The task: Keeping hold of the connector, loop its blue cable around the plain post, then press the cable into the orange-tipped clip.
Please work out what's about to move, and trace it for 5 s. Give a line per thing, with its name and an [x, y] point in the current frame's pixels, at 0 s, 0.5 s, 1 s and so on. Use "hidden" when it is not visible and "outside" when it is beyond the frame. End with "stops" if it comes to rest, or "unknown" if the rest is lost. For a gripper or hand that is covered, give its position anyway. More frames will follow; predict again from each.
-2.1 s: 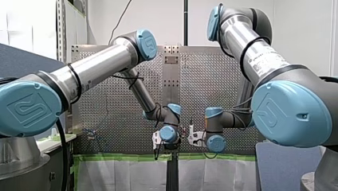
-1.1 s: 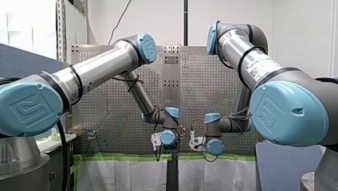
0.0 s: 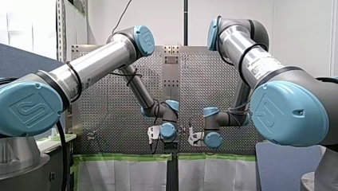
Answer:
robot's left gripper: [171, 132] [175, 129] [173, 132] [172, 129] [170, 129] [168, 127] [169, 127] [169, 132] [177, 123] [174, 134] [181, 137]
robot's right gripper: [206, 137] [206, 132] [205, 137] [206, 134] [206, 131] [209, 129] [210, 129] [213, 129] stops

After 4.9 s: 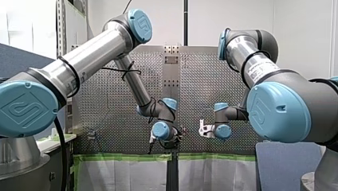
robot's left gripper: [179, 138] [183, 132] [183, 131] [179, 132] [178, 133] [178, 133] [176, 136] [174, 126] [169, 114] [164, 104] [157, 97]

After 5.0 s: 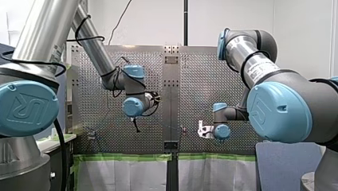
robot's left gripper: [157, 97] [148, 107] [139, 120] [136, 124] stops
robot's right gripper: [212, 132] [213, 130] [216, 118] [216, 109] stops

